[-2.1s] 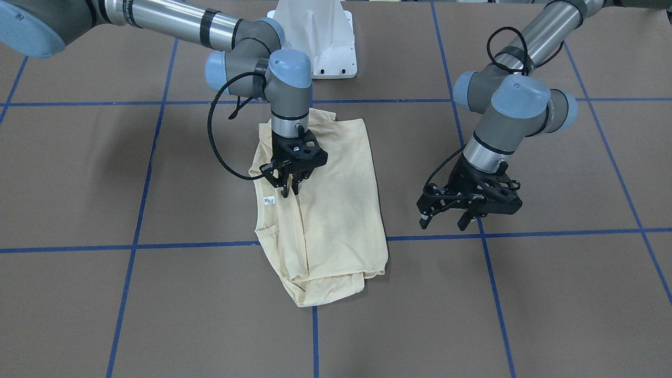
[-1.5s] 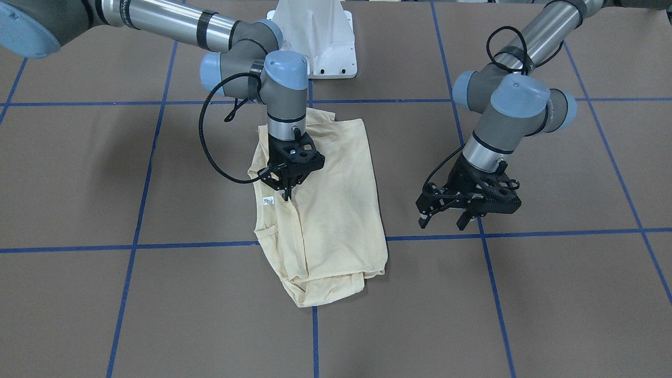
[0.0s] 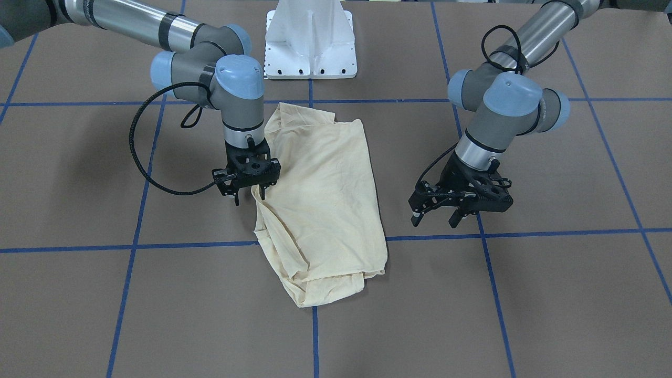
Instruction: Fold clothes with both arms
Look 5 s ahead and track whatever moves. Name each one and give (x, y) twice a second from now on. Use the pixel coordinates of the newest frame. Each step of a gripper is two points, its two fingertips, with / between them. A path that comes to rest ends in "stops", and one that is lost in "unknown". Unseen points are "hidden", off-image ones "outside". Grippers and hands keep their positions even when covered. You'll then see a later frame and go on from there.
robot's right gripper: (260, 199)/(239, 204) (277, 214)/(237, 222) (298, 243)/(259, 251) (302, 253)/(264, 262) (302, 255)/(265, 264) (298, 258)/(260, 266) (276, 271)/(236, 280) (247, 284)/(205, 295) (253, 262)/(211, 275) (261, 195)/(220, 204) (276, 155)/(241, 154)

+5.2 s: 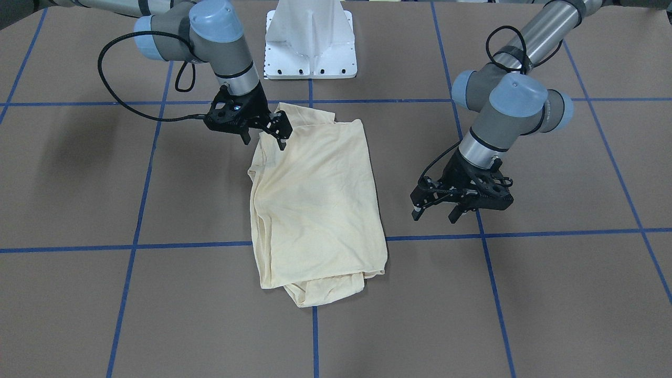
robot's right gripper: (282, 149)/(249, 144) (277, 146)/(249, 140) (277, 140)/(252, 134) (276, 138)/(255, 132) (267, 136)/(266, 135) (263, 131)/(262, 131) (261, 125)/(260, 125) (265, 122)/(258, 120) stops

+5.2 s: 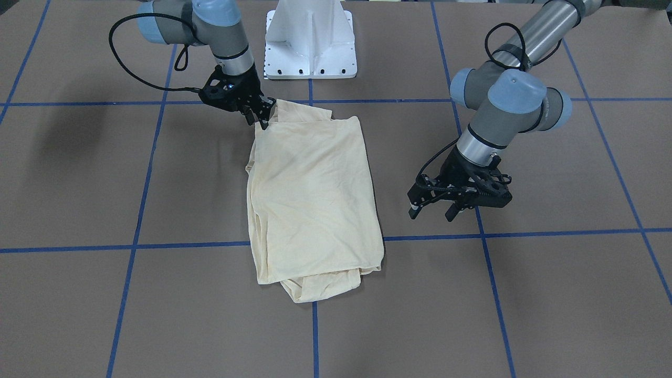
robot's right gripper: (265, 128)/(253, 124) (264, 131)/(252, 127) (260, 126)/(260, 126) (260, 122)/(260, 121) (258, 122)/(257, 122) (263, 121)/(258, 119) (277, 120)/(251, 112) (290, 129)/(264, 117) stops

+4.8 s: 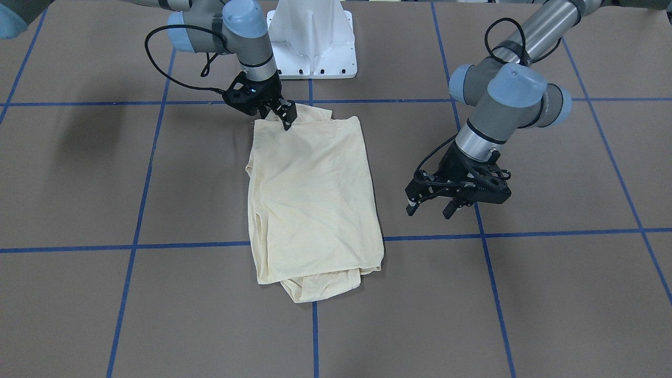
robot's left gripper: (443, 217)/(409, 214) (443, 217)/(409, 214) (443, 217)/(409, 214) (442, 216)/(408, 213) (405, 173)/(375, 170) (371, 125)/(346, 126) (366, 116)/(344, 118) (364, 117)/(343, 121) (359, 119)/(340, 122) stops

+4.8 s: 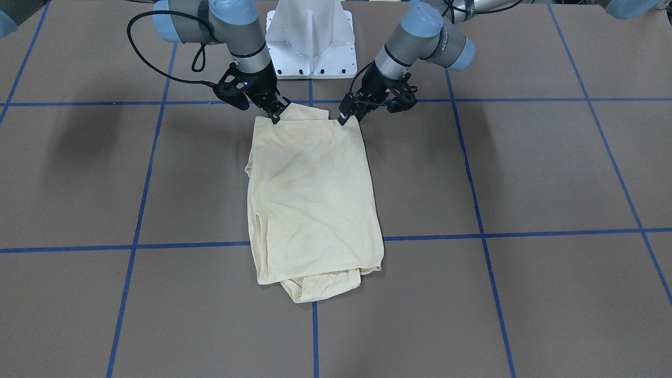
cream shirt: (313, 203) (313, 203) (311, 200) (310, 196) (309, 175) (309, 163) (310, 174) (311, 185) (312, 192) (313, 195) (313, 197)
robot's left gripper: (355, 120)/(340, 123) (353, 122)/(341, 124) (346, 121)/(345, 122) (343, 113)/(342, 113) (344, 82)/(344, 82) (344, 74)/(344, 74) (337, 89)/(336, 89) (357, 117)/(357, 117) (356, 154)/(355, 154) (362, 175)/(362, 176) (361, 196)/(360, 196)
robot's right gripper: (276, 122)/(275, 122) (275, 123)/(274, 122) (274, 123)/(273, 122) (266, 114)/(265, 114) (264, 89)/(263, 89) (264, 98)/(263, 97) (265, 118)/(264, 117) (259, 149)/(258, 148) (262, 186)/(261, 185) (268, 211)/(267, 211) (267, 220)/(267, 219)

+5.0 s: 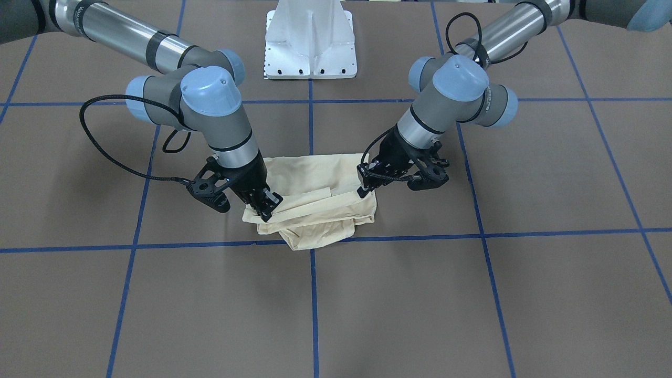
robot's left gripper: (361, 195)/(361, 195) (362, 203)/(361, 203) (366, 206)/(360, 207) (388, 208)/(359, 213) (415, 212)/(385, 216) (442, 212)/(412, 214) (448, 214)/(418, 215) (477, 225)/(443, 223) (575, 252)/(536, 250) outside/(624, 248) outside/(642, 230)
robot's right gripper: (267, 219)/(266, 219) (276, 226)/(275, 226) (279, 232)/(272, 228) (288, 237)/(260, 223) (303, 215)/(268, 206) (315, 190)/(279, 189) (317, 190)/(280, 193) (292, 212)/(251, 217) (214, 239)/(166, 243) (85, 249)/(28, 255) outside

